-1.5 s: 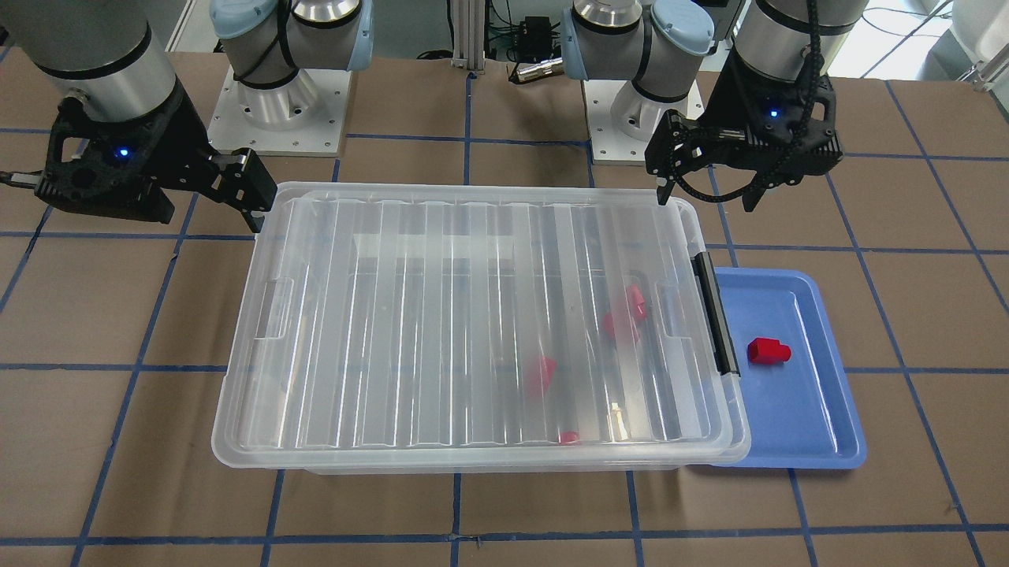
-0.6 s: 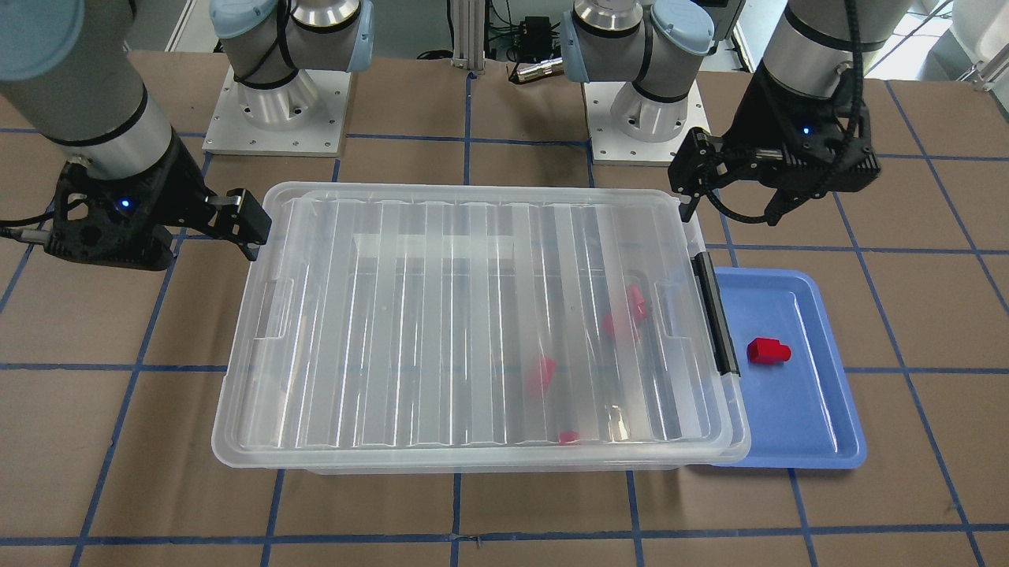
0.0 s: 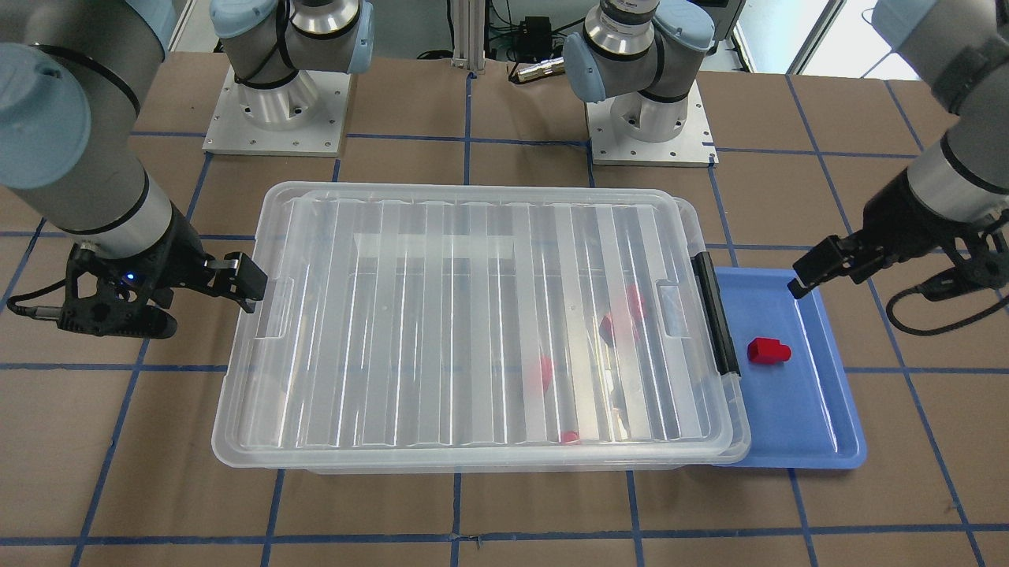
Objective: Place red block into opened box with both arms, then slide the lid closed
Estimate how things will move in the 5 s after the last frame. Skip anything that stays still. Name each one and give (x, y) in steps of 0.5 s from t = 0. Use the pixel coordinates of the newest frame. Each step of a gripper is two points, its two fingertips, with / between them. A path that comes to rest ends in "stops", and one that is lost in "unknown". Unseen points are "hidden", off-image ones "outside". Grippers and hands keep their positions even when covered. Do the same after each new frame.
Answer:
clear plastic lid: (473, 323) (467, 323) (461, 323) (454, 323) (424, 323) (393, 323) (362, 323) stops
red block: (768, 351) (768, 351) (768, 351) (768, 351) (768, 351) (768, 351) (768, 351) (787, 341) (808, 329) (759, 326) (684, 325)
robot's left gripper: (846, 278)/(790, 291) (836, 324)/(791, 341) (799, 335)/(759, 354) (792, 344)/(753, 363) (785, 346)/(750, 363) (782, 350)/(751, 365) (778, 349)/(747, 365) (774, 352)/(758, 360) (814, 343)/(797, 350) (767, 323)/(744, 326) (669, 309)/(645, 309)
robot's right gripper: (252, 306)/(176, 301) (258, 320)/(184, 320) (256, 322)/(184, 322) (234, 325)/(163, 323) (208, 329)/(137, 323) (172, 330)/(100, 326) (132, 331)/(58, 328) (110, 332)/(34, 329) (102, 326)/(24, 324) (124, 321)/(50, 322) (135, 322)/(64, 324)

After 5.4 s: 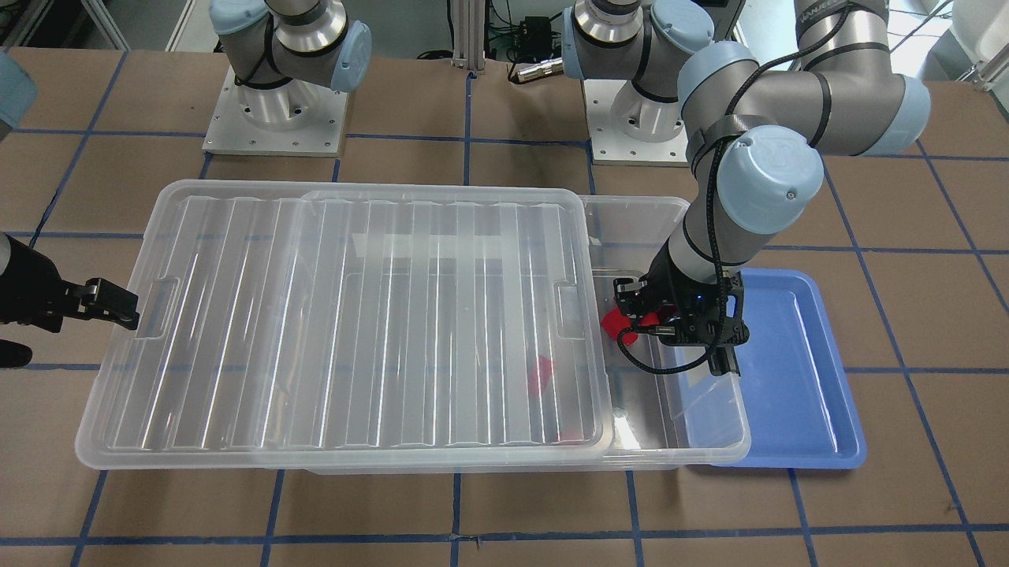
clear plastic lid: (355, 323) (348, 323) (344, 323) (341, 323) (337, 324) stops
red block: (627, 324) (627, 326) (627, 330) (626, 340) (624, 351) (622, 363) stops
robot's left gripper: (656, 321)/(633, 321) (652, 333)/(630, 333) (646, 335)/(625, 335) (641, 354)/(620, 354) (644, 360)/(611, 359) (670, 359)/(610, 358) (695, 331)/(627, 329) (731, 267)/(652, 263) (731, 226)/(652, 221) stops
robot's right gripper: (136, 325)/(65, 327) (126, 327)/(53, 331) (122, 327)/(49, 331) (114, 328)/(39, 333) (110, 330)/(34, 335) (97, 326)/(17, 329) (80, 308)/outside (71, 285)/outside (73, 286)/outside (81, 298)/(0, 294) (72, 302)/outside

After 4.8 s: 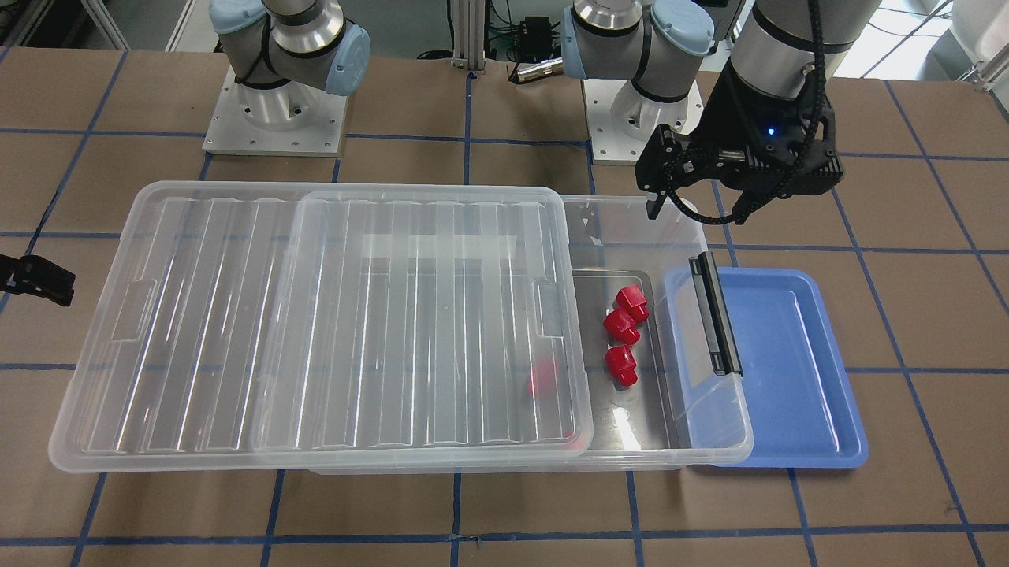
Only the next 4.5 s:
clear plastic lid: (333, 324) (333, 324) (333, 324) (343, 324) (381, 324) (419, 323) (451, 323) (461, 323) (470, 323) (470, 323)
robot's right gripper: (69, 301)/outside (82, 304)/(7, 298) (91, 306)/(18, 301) (110, 310)/(38, 304) (148, 315)/(78, 306) (192, 320)/(124, 307) (221, 321)/(154, 308) (236, 321)/(169, 308) (214, 313)/(141, 300) (235, 253)/(156, 243)

